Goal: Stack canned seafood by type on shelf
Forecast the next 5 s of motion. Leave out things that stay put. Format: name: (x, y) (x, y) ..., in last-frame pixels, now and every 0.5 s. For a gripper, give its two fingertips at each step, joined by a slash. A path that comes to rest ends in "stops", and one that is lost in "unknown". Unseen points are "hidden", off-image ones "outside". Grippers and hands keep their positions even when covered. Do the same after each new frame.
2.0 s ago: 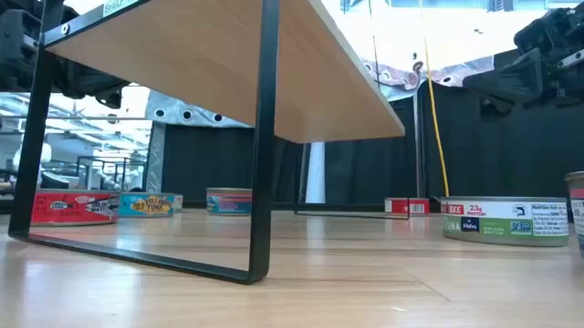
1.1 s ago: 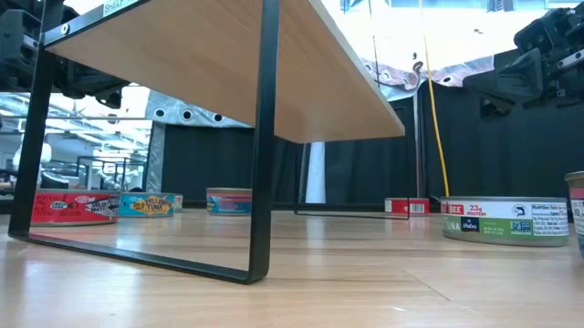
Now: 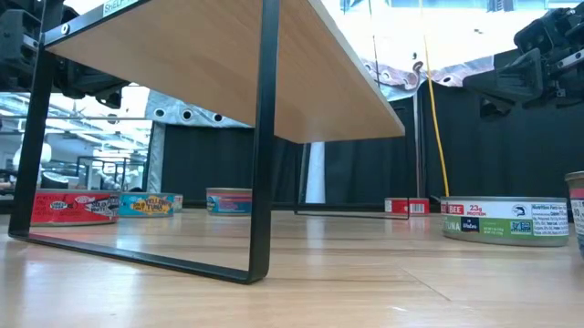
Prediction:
left gripper: (130, 82)/(119, 106) (130, 82)/(119, 106) (130, 82)/(119, 106) (130, 82)/(119, 106) (130, 82)/(119, 106) (130, 82)/(119, 106) (130, 82)/(119, 106) (132, 83)/(119, 107) (126, 73)/(114, 97) (122, 60)/(111, 85) outside
right gripper: (464, 82)/(480, 98) (464, 82)/(480, 98) (464, 82)/(480, 98) (464, 82)/(480, 98) (463, 79)/(480, 96) (463, 71)/(479, 90) outside (458, 7)/(484, 16) (482, 102)/(488, 111) (506, 138)/(505, 142) (527, 176)/(524, 175)

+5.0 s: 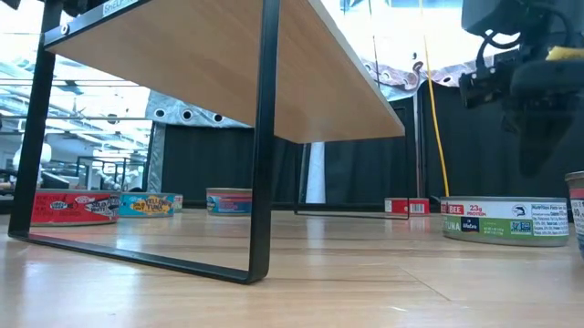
right gripper: (527, 176)/(524, 175) (510, 190)/(508, 188) (515, 190)/(513, 189) (520, 191)/(518, 190) (536, 200)/(527, 197) (552, 208)/(537, 204) (565, 165)/(553, 157) (548, 127)/(513, 125) (545, 137)/(486, 139) (555, 167)/(489, 167) (575, 190)/(505, 190)

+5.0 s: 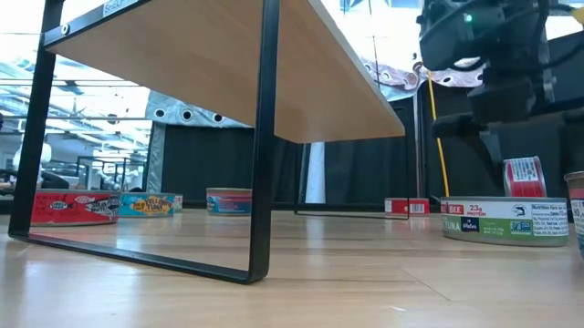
red tuna can: (526, 188) (529, 188) (535, 105) hidden hidden hidden hidden hidden hidden hidden hidden
left gripper: outside outside outside outside outside outside outside outside outside (67, 143)/(76, 145) (37, 187)/(49, 187)
right gripper: (575, 190)/(505, 190) (550, 192)/(513, 185) (543, 93)/(509, 93) outside outside outside outside outside outside outside outside

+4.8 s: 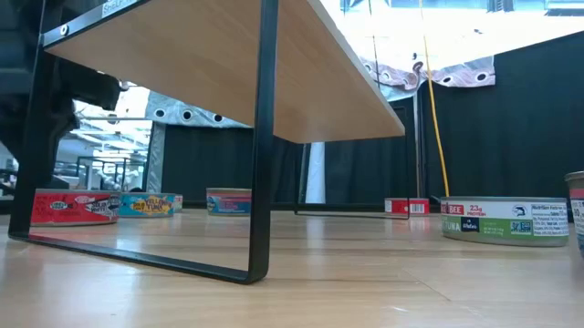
red albacore tuna can: (75, 208) (73, 208) (72, 205) (73, 202) (78, 209) (79, 200) (58, 187) (47, 183) (51, 183) (51, 183) (40, 183)
left gripper: (38, 185)/(50, 186) (35, 190)/(47, 190) (31, 194)/(45, 192) (26, 197)/(41, 193) (24, 201)/(40, 197) (30, 189)/(49, 184) (14, 178)/(39, 174) (3, 144)/(44, 147) (0, 114)/(63, 121) (0, 137)/(78, 142) (9, 157)/(68, 158)

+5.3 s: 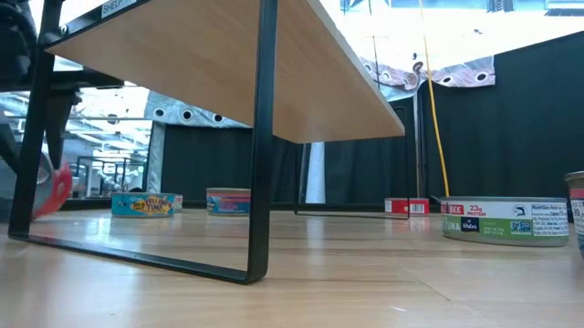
red albacore tuna can: (28, 183) (6, 182) (8, 182) (26, 182) (39, 182) (41, 182) hidden hidden hidden hidden hidden
left gripper: (18, 173)/(57, 169) (27, 123)/(57, 116) (7, 113)/(46, 116) (14, 140)/(53, 143) (33, 169)/(63, 164) (38, 179)/(66, 169) outside outside outside outside outside

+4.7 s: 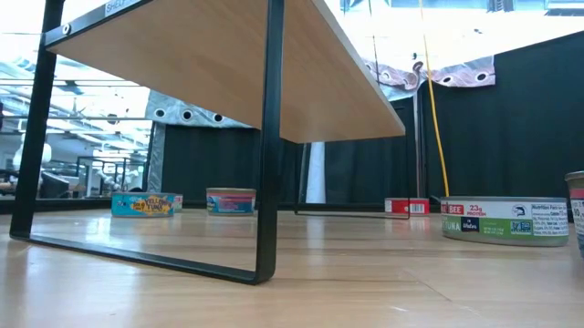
right gripper: outside outside outside (408, 56)/(411, 52) (427, 130)/(420, 127) (429, 154)/(421, 151) (430, 178)/(421, 176) (434, 197)/(424, 195) (442, 196)/(433, 194) stops

